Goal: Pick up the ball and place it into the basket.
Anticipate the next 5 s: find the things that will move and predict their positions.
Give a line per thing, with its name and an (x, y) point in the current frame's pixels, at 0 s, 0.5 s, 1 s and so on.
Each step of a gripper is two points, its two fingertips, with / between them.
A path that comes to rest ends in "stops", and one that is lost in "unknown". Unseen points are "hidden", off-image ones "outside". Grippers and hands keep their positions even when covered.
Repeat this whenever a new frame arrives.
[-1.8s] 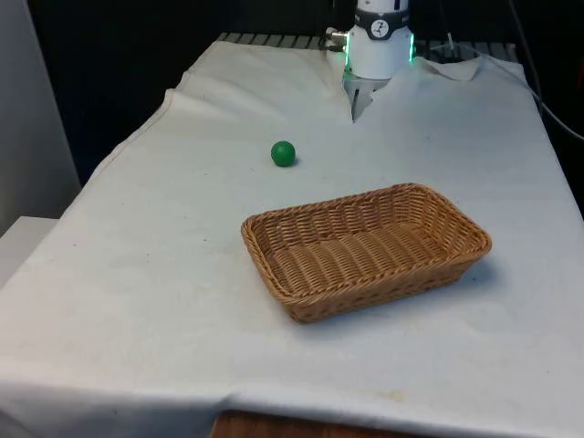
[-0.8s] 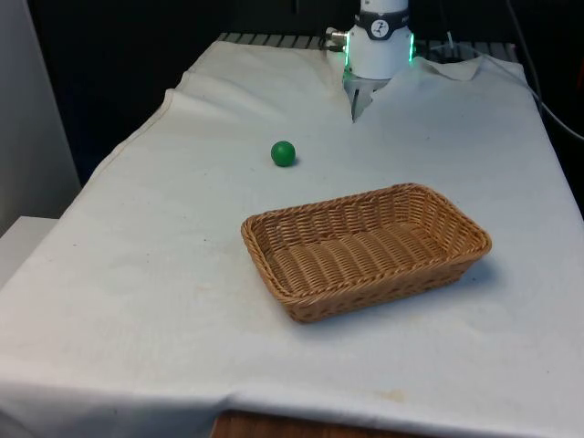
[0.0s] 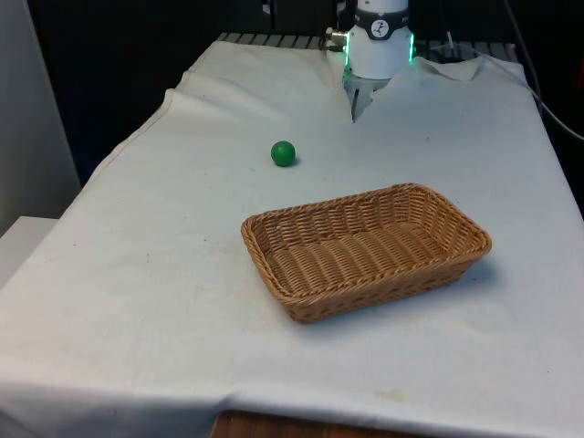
black two-finger gripper: (273, 28)/(338, 30) (272, 47)/(332, 48) (272, 66)/(329, 68) (271, 82)/(326, 84) (272, 97)/(326, 100) (273, 111)/(326, 116) (266, 120)/(318, 126) (262, 123)/(313, 131) (258, 131)/(309, 137) (253, 139)/(305, 143) (252, 144)/(304, 147)

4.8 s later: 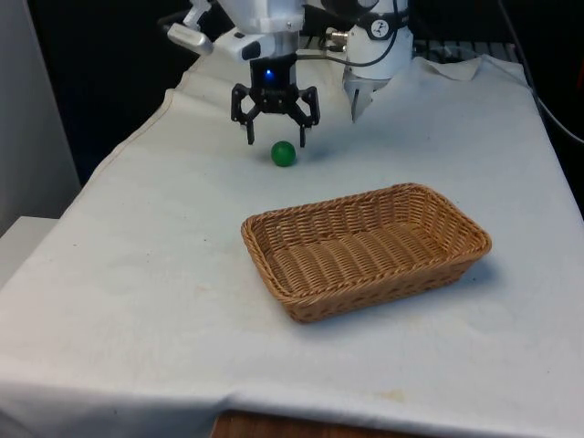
green ball: (283, 153) (283, 153) (283, 153) (282, 153) (283, 151) (291, 144) (298, 137) (309, 128) (325, 117) (340, 105) (367, 93)
black two-finger gripper: (251, 143)/(303, 146) (253, 146)/(305, 148) (255, 150)/(306, 151) (260, 155)/(302, 155) (269, 155)/(298, 156) (277, 149)/(306, 149) (284, 143)/(314, 143) (294, 134)/(325, 134) (309, 123)/(342, 123) (323, 113)/(358, 113) (349, 101)/(386, 100)

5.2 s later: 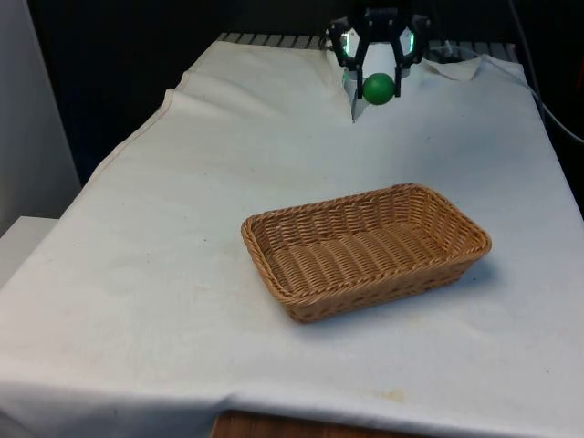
green ball: (379, 89) (402, 99) (416, 140) (415, 183) (406, 212) (398, 241) (395, 245) (394, 243) stops
black two-finger gripper: (360, 97)/(398, 96) (383, 109)/(422, 108) (396, 147)/(436, 148) (395, 190)/(434, 192) (381, 213)/(430, 215) (367, 235)/(426, 239) (365, 218)/(428, 221) (365, 191)/(432, 193) (366, 163)/(436, 164) (364, 139)/(434, 139) (362, 122)/(431, 123)

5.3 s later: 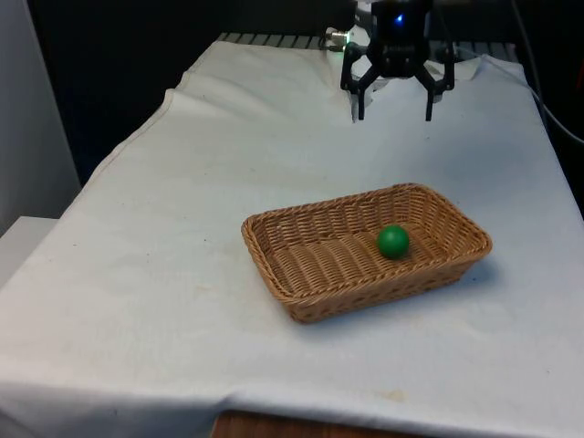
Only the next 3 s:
black two-finger gripper: (360, 119)/(428, 120) (360, 114)/(426, 116) (362, 114)/(426, 118) (362, 109)/(424, 111) (360, 98)/(425, 97) (359, 84)/(425, 83) (357, 69)/(424, 69)

